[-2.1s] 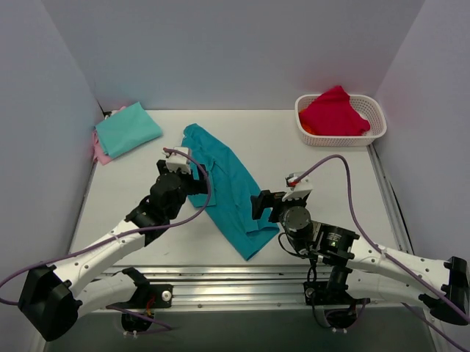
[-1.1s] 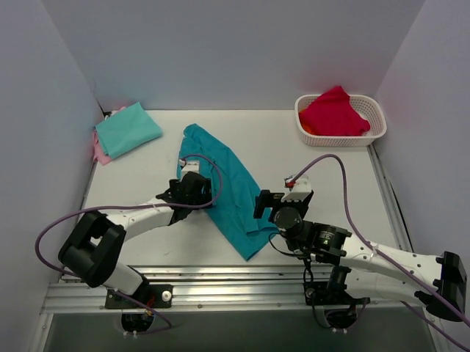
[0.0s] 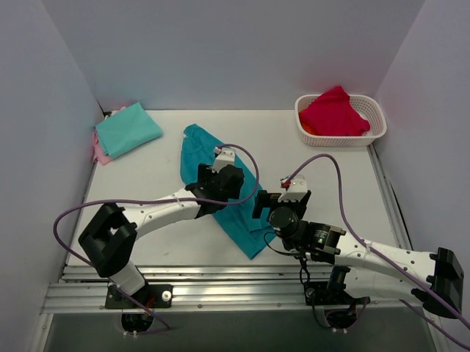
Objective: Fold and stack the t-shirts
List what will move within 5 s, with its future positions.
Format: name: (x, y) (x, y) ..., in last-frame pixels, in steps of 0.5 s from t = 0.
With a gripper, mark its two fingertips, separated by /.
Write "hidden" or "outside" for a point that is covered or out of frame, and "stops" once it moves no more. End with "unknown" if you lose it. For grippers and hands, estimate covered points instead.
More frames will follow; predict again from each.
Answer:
left gripper: (201, 165)/(239, 171) (211, 172)/(242, 180) (213, 170)/(234, 176) (218, 171)/(222, 173) (215, 170)/(218, 172) (212, 168)/(216, 169) (212, 168)/(216, 170) (212, 169)/(216, 170) (212, 169)/(216, 170) (208, 166)/(212, 167) (193, 162)/(197, 163)
right gripper: (255, 216)/(297, 218) (255, 217)/(297, 219) (253, 218)/(296, 219) (251, 218)/(293, 219) (248, 221)/(290, 219) (248, 221)/(290, 219) (248, 221)/(290, 219) (247, 221)/(290, 219) (247, 221)/(289, 219) (246, 221)/(289, 219) (242, 223)/(284, 221)

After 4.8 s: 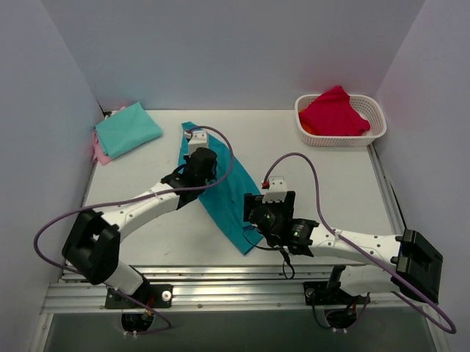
dark teal t-shirt: (222, 186) (222, 187) (220, 186) (220, 186) (220, 187) (220, 187) (216, 183) (227, 198) (200, 196) (242, 190) (232, 184)
left gripper: (199, 160)/(203, 161) (180, 167)/(184, 168) (173, 168)/(177, 169) (171, 168)/(175, 169) (172, 168)/(176, 169) (173, 168)/(176, 169) (167, 166)/(170, 167) (130, 158)/(133, 161) (85, 128)/(89, 133) (168, 109)/(171, 111) (183, 118)/(188, 118)
right gripper: (245, 220)/(289, 218) (234, 228)/(274, 227) (230, 246)/(268, 245) (228, 253)/(265, 252) (229, 254)/(263, 253) (241, 249)/(250, 248) (252, 236)/(257, 236) (289, 180)/(291, 183) (328, 134)/(330, 138) (285, 116)/(289, 117) (273, 131)/(278, 131)

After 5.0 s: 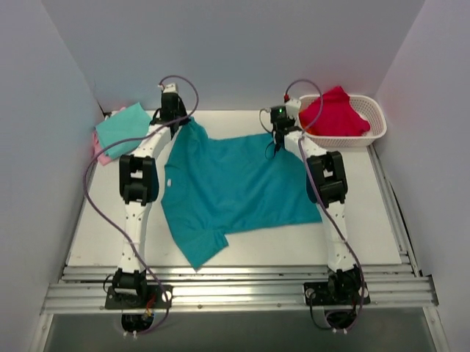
dark teal t-shirt: (232, 185) (229, 176) (229, 175) (229, 175) (229, 175) (229, 175) (230, 173) (227, 172) stops
left gripper: (184, 119)/(188, 120) (165, 92)/(181, 90) (124, 77)/(150, 68) (158, 186)/(186, 179) (161, 217)/(184, 209) (175, 227)/(188, 222) (180, 223)/(186, 222) (174, 216)/(178, 217) (173, 216)/(176, 217) (174, 210)/(177, 212) (176, 202)/(179, 205)
right gripper: (273, 132)/(278, 131) (265, 117)/(295, 123) (281, 98)/(315, 117) (268, 169)/(306, 186) (269, 188)/(310, 208) (276, 190)/(317, 212) (292, 190)/(326, 213) (309, 189)/(319, 207) (300, 199)/(305, 205) (300, 198)/(304, 200) (304, 191)/(308, 193)

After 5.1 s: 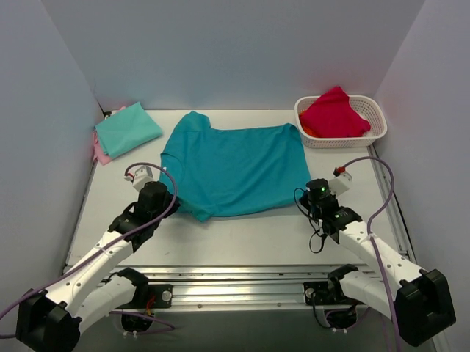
dark teal t-shirt: (229, 169) (229, 166) (231, 161) (232, 157) (232, 157) (232, 157) (232, 157) (233, 156) (234, 152) stops
left gripper: (176, 202)/(179, 205) (179, 184)/(182, 186) (182, 164)/(186, 166) (177, 146)/(186, 154) (162, 123)/(179, 144) (155, 123)/(173, 145) (153, 125)/(171, 145) (152, 125)/(171, 146) (152, 127)/(170, 147) stops
right gripper: (304, 191)/(308, 193) (297, 181)/(300, 183) (293, 165)/(296, 166) (288, 156)/(294, 158) (263, 149)/(276, 155) (205, 168)/(214, 172) (204, 171)/(208, 173) (211, 164)/(216, 165) (235, 146)/(240, 148) (205, 152)/(232, 160) (198, 168)/(213, 172)

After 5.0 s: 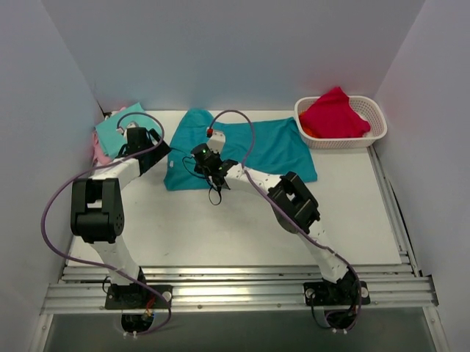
right gripper: (197, 169)/(211, 173) (202, 167)/(209, 169) (205, 165)/(210, 167) (202, 169)/(207, 171) (197, 173)/(201, 175) (195, 175)/(199, 176) (196, 173)/(200, 174) (195, 169)/(209, 172) (191, 166)/(220, 172) (191, 170)/(221, 174) (195, 175)/(202, 177)

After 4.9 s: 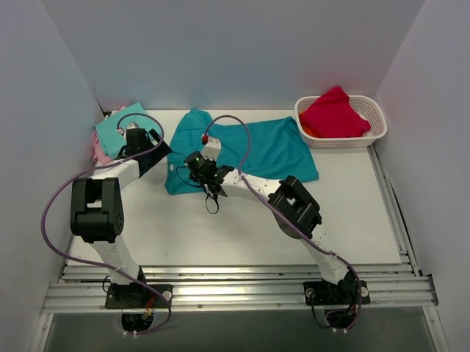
dark teal t-shirt: (237, 154) (237, 154) (235, 151) (235, 151) (235, 151) (235, 151) (235, 151) (235, 151) (237, 164) (239, 179) (239, 191)
left gripper: (152, 130)/(172, 150) (151, 129)/(170, 150) (150, 128)/(170, 148) (152, 128)/(171, 148) (172, 146)/(189, 168) (174, 168)/(190, 188) (175, 168)/(186, 180) (173, 180)/(177, 183) (170, 192)/(174, 195) (167, 207)/(170, 210) (149, 194)/(172, 209)
right gripper: (194, 176)/(201, 178) (203, 169)/(208, 171) (205, 156)/(210, 158) (212, 134)/(242, 142) (260, 162)/(296, 177) (285, 181)/(317, 194) (282, 179)/(302, 187) (292, 178)/(297, 180) (297, 191)/(301, 192) (303, 206)/(307, 207) (298, 205)/(328, 210)

